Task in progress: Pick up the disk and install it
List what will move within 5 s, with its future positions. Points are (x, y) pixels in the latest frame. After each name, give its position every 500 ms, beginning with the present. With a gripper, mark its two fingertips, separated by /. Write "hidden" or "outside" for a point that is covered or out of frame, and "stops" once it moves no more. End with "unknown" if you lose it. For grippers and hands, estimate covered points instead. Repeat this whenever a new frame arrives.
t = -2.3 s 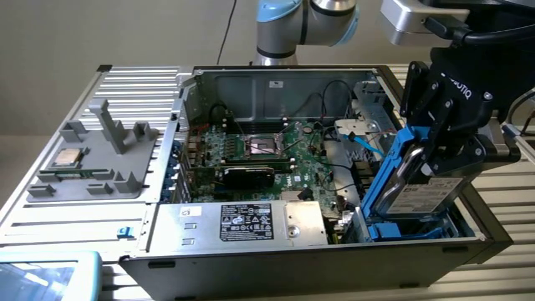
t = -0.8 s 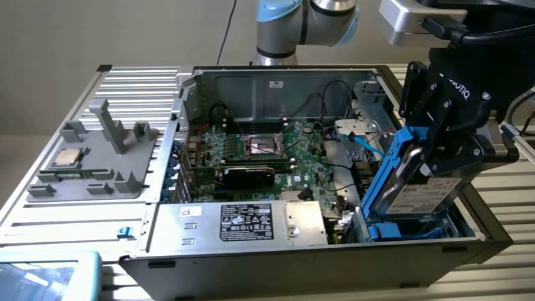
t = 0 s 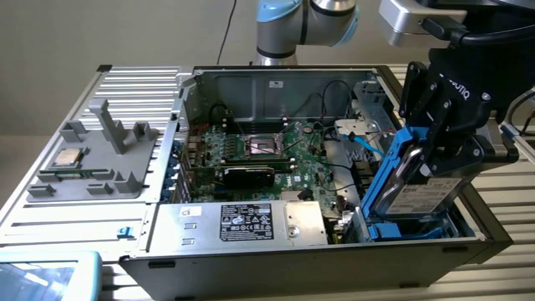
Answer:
hard disk in blue caddy: (418, 176) (418, 177) (418, 178) (417, 178) (417, 179) (416, 180) (416, 181) (415, 182) stops

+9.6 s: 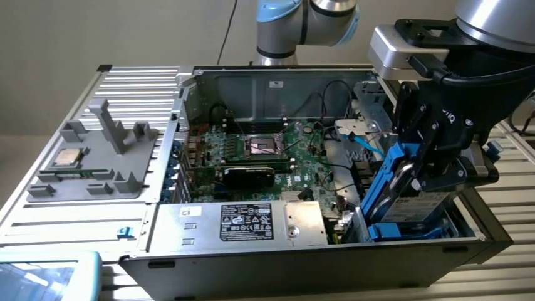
hard disk in blue caddy: (409, 189) (397, 215) (393, 225) stops
gripper: (398, 171)/(407, 190) (398, 171)/(407, 190) (396, 165)/(411, 196) (396, 164)/(412, 197) (396, 164)/(412, 197) (396, 164)/(412, 197) (398, 164)/(414, 197) (408, 164)/(425, 197) (414, 166)/(432, 200) (423, 168)/(442, 202) (433, 168)/(453, 202)

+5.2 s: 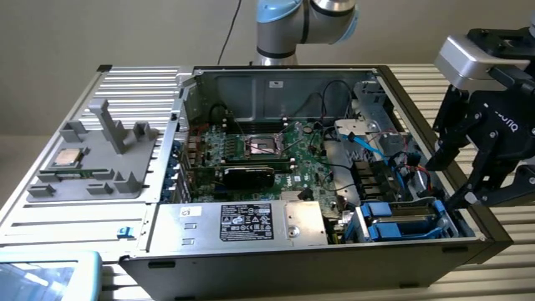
gripper: (437, 169)/(457, 202) (441, 168)/(461, 201) (439, 165)/(458, 197) (434, 157)/(452, 187) (431, 149)/(448, 177) (429, 152)/(444, 180) (425, 152)/(438, 180) (419, 153)/(432, 180) (412, 154)/(424, 180) (412, 156)/(421, 182) (410, 156)/(419, 182)

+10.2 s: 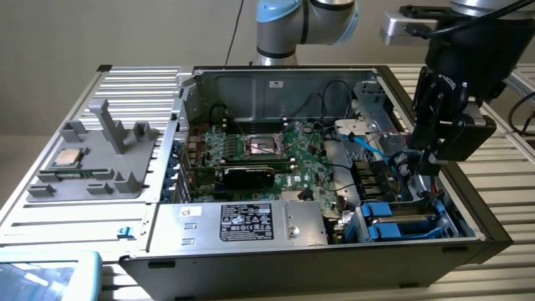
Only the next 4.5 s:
gripper: (418, 147)/(428, 170) (424, 136)/(436, 159) (426, 130)/(439, 153) (426, 129)/(438, 152) (425, 129)/(438, 152) (425, 129)/(437, 152) (425, 129)/(437, 153) (422, 129)/(433, 154) (418, 132)/(428, 158) (421, 144)/(432, 173)

